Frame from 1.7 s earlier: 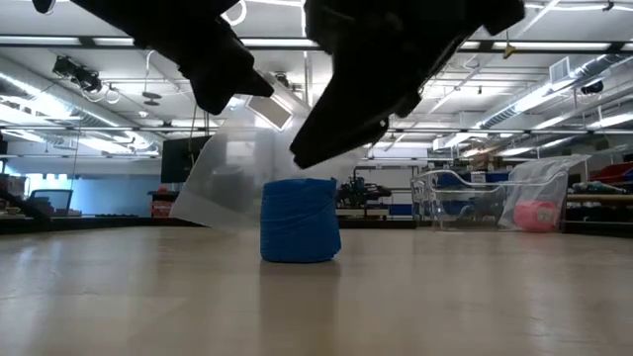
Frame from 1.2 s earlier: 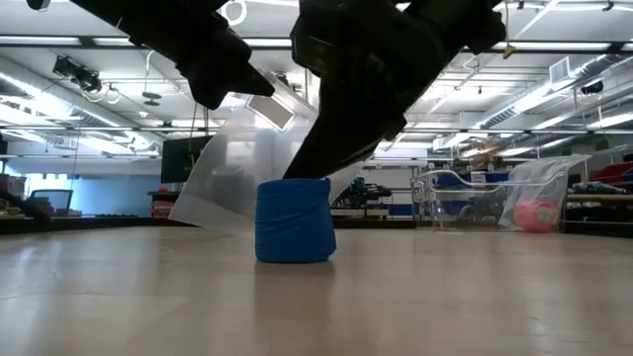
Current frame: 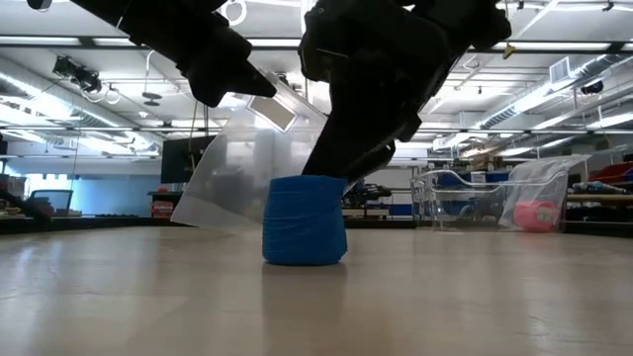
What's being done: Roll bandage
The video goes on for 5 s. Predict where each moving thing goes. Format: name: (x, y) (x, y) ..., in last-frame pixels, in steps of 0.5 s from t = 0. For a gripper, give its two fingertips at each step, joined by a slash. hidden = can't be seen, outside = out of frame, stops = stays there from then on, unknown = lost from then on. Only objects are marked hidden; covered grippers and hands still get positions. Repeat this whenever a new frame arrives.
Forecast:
blue bandage roll: (305, 221) (326, 163) (346, 106) (357, 82) (353, 84) (350, 97) (340, 127) (318, 148) (323, 158) (314, 166) (305, 169)
clear plastic zip bag: (267, 161) (278, 159) (288, 157) (289, 150) (306, 140) (316, 130) (311, 123) (298, 120) (301, 127) stops
robot's left gripper: (274, 91)/(274, 91) (276, 91)/(276, 92) (289, 80)/(289, 80) (295, 70)/(295, 70) (308, 43)/(308, 43) (312, 22)/(312, 22) outside (294, 26)/(294, 26) stops
robot's right gripper: (305, 187)/(310, 198) (324, 185)/(323, 186) (362, 32)/(362, 32) (360, 61)/(360, 61) (338, 60)/(338, 60) (370, 12)/(372, 19) outside outside (290, 7)/(292, 15) (285, 18)/(286, 21) (307, 35)/(307, 36)

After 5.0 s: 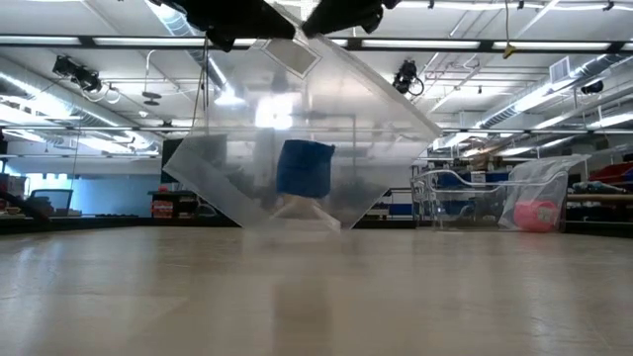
blue bandage roll: (305, 169) (299, 152) (292, 136) (314, 121) (316, 104) (326, 101) (366, 89) (442, 103) (497, 139) (496, 170) (491, 191)
clear plastic zip bag: (299, 127) (290, 117) (282, 107) (295, 98) (310, 85) (316, 82) (360, 76) (442, 94) (497, 133) (499, 163) (500, 184)
robot's left gripper: (293, 29)/(293, 29) (293, 8)/(293, 8) outside outside outside outside (277, 10)/(280, 8) (264, 15)/(272, 13) (264, 16)/(272, 13) (264, 16)/(272, 13) (261, 28)/(269, 25)
robot's right gripper: (307, 35)/(307, 36) (359, 71)/(358, 73) (401, 93)/(400, 94) (415, 84)/(412, 86) outside (353, 8)/(352, 14) (376, 7)/(376, 8) (460, 50)/(460, 50) (497, 86)/(497, 86) (498, 124)/(498, 124) (488, 142)/(488, 142)

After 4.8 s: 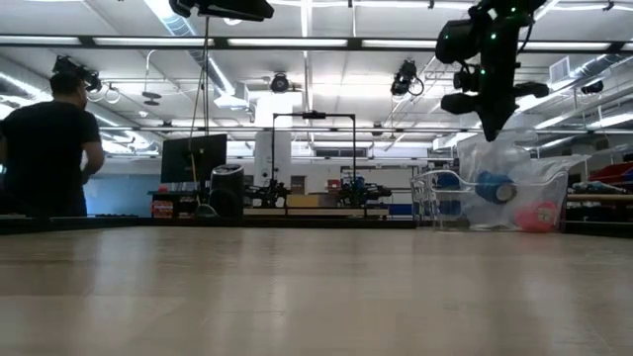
blue bandage roll: (496, 188) (485, 195) (474, 202) stops
clear plastic zip bag: (500, 181) (500, 187) (500, 194) (495, 191) stops
robot's left gripper: (264, 16)/(272, 13) (257, 38)/(264, 35) (257, 38)/(265, 35) (262, 34)/(269, 29) outside outside (293, 32)/(293, 32) (250, 39)/(250, 39) (217, 57)/(217, 56) (202, 65)/(202, 64) (178, 90)/(178, 90)
robot's right gripper: (490, 140)/(490, 140) (490, 135)/(490, 135) (489, 170)/(490, 170) (474, 135)/(484, 135) (459, 75)/(460, 75) (451, 43)/(451, 44) (459, 29)/(459, 29) (474, 23)/(474, 23) (497, 28)/(497, 28) (499, 71)/(499, 71) (504, 89)/(504, 89)

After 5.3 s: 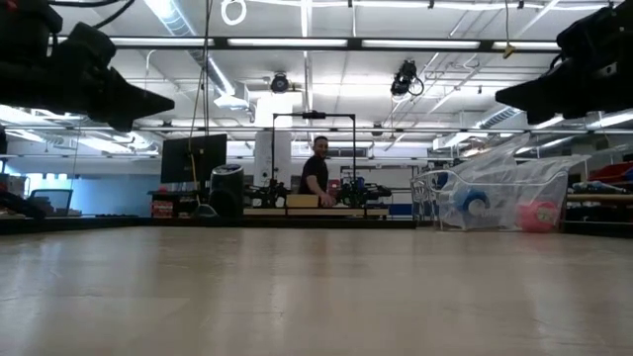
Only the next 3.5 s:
robot's left gripper: (172, 105)/(171, 104) (171, 106)/(171, 106) (172, 105)/(172, 104) (173, 79)/(173, 79) stops
robot's right gripper: (497, 97)/(497, 97) (488, 107)/(488, 107) (482, 121)/(481, 122) stops

